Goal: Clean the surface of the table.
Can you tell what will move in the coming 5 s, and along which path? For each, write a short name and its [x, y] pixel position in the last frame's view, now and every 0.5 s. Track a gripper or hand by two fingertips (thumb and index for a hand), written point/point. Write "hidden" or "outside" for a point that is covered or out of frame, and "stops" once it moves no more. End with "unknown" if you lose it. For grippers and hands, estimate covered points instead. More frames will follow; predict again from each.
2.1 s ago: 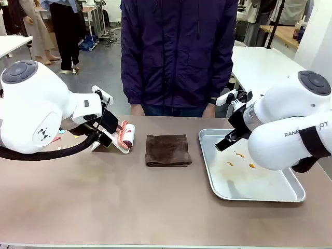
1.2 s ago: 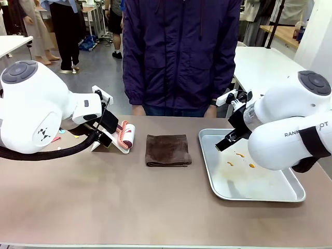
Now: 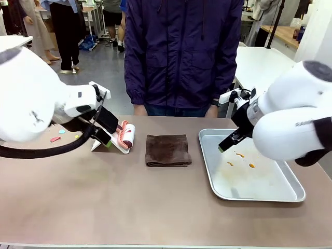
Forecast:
robot's left gripper: [109, 147]/[91, 136] [83, 124]/[67, 120] [14, 99]/[15, 106] outside [1, 113]/[7, 130] outside/[5, 132] [13, 100]/[14, 114] [51, 89]/[44, 102] [75, 98]/[63, 107] [100, 100]/[87, 110] [105, 109]/[91, 119]
robot's right gripper: [236, 136]/[218, 147] [256, 137]/[235, 139] [289, 120]/[279, 99] [329, 121]/[328, 95] [330, 125]/[329, 100] [328, 125]/[327, 100] [306, 108]/[296, 88] [251, 102]/[235, 88] [210, 117]/[189, 106] [191, 140]/[170, 134] [187, 147]/[165, 141]

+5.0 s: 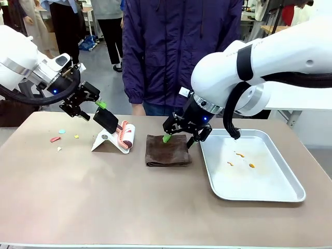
robot's left gripper: [105, 109]/[91, 119] [105, 109]/[91, 119] [106, 109]/[92, 121] [109, 113]/[95, 125] [110, 110]/[96, 122] [111, 110]/[97, 123] [111, 111]/[97, 124] [111, 112]/[97, 125] [110, 117]/[104, 122] stops
robot's right gripper: [187, 147]/[165, 141] [188, 147]/[166, 141] [191, 151]/[169, 145] [189, 152]/[167, 147] [186, 153]/[165, 149] [189, 153]/[167, 149] [192, 151]/[170, 148] [190, 151]/[169, 148] [185, 153]/[174, 151] [185, 152]/[173, 151] [180, 152]/[177, 151]

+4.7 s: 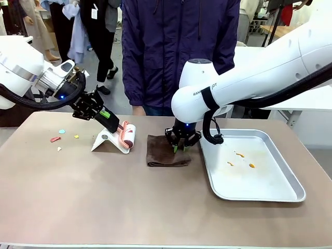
lint roller with black handle: [117, 127] [118, 126] [119, 125] [119, 116] [88, 104] [27, 121] [2, 131] stops
brown folded cloth: [168, 151] [169, 151] [165, 152] [155, 144] [167, 129] [230, 124] [274, 126] [279, 128] stops
hand on the right: outside outside outside outside outside [201, 120]/[204, 126] [201, 120]/[204, 126] [201, 120]/[204, 126] [201, 120]/[204, 126] [203, 114]/[209, 121] [207, 103]/[217, 113]
robot's left gripper: [108, 119]/[107, 120] [109, 118]/[106, 121] [109, 117]/[106, 120] [108, 109]/[106, 113] [72, 96]/[72, 101] outside outside outside stops
robot's right gripper: [183, 152]/[175, 151] [179, 152]/[178, 151] [176, 152]/[174, 152] [159, 131]/[158, 130] [172, 118]/[172, 116] [232, 116]/[233, 114] [285, 115]/[286, 113] stops

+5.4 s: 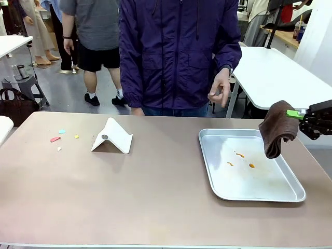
brown folded cloth: [278, 128] [278, 128] [277, 130] [270, 139] [269, 143] [272, 145] [269, 148] [261, 151] [250, 153] [239, 155] [229, 156]
hand on the left: [144, 120]/[140, 126] [144, 120]/[140, 126] [144, 120]/[140, 126] [145, 121]/[141, 127] [144, 121]/[140, 127] [144, 121]/[140, 127] [143, 120]/[139, 126] [142, 121]/[138, 126] [138, 122]/[134, 128] [133, 124]/[129, 129] [132, 126]/[128, 132]
hand on the right: [210, 95]/[224, 107] [213, 103]/[230, 118] [213, 103]/[230, 118] [214, 103]/[231, 119] [212, 103]/[229, 119] [211, 104]/[228, 119] [210, 103]/[226, 119] [208, 104]/[225, 119] [204, 109]/[216, 121] [199, 115]/[205, 123] [199, 121]/[202, 127]
robot's right gripper: [286, 116]/[287, 114] [286, 116]/[287, 114] [286, 116]/[287, 114] [275, 129]/[275, 127] [272, 134]/[270, 134] [276, 139]/[274, 139] [272, 142]/[271, 142] [261, 147]/[260, 147] [244, 150]/[243, 150] [230, 154]/[229, 153] [218, 155]/[217, 155]

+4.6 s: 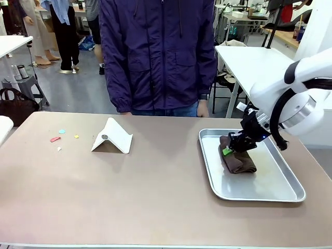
brown folded cloth: [237, 156] [228, 157] [227, 157] [229, 158] [238, 156] [248, 153] [259, 150] [252, 137] [266, 122] [286, 120] [288, 120]
hand on the left: [132, 124]/[128, 130] [132, 127]/[128, 133] [131, 123]/[127, 129] [134, 121]/[130, 127] [145, 121]/[141, 127] [147, 121]/[143, 127] [149, 121]/[145, 127] [149, 122]/[144, 128] [148, 123]/[144, 129] stops
hand on the right: [198, 116]/[203, 123] [199, 122]/[202, 128] [197, 119]/[201, 125] [191, 119]/[196, 125] [203, 119]/[206, 125] [205, 120]/[209, 126] stops
robot's right gripper: [228, 154]/[226, 154] [217, 155]/[216, 155] [219, 155]/[217, 155] [227, 158]/[225, 158] [238, 157]/[236, 157] [252, 156]/[250, 156] [263, 148]/[262, 147] [254, 129]/[253, 127] [266, 113]/[267, 111] [293, 107]/[294, 105] [292, 110]/[293, 108]

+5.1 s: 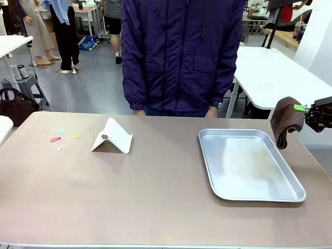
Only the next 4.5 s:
lint roller with black handle: [1, 130] [1, 130] [1, 130] [1, 130] [1, 134] [3, 135] [12, 128] [16, 128] [20, 130] [23, 132]
robot's left gripper: outside outside outside outside outside outside outside outside [2, 125]/outside [5, 126]/[2, 130]

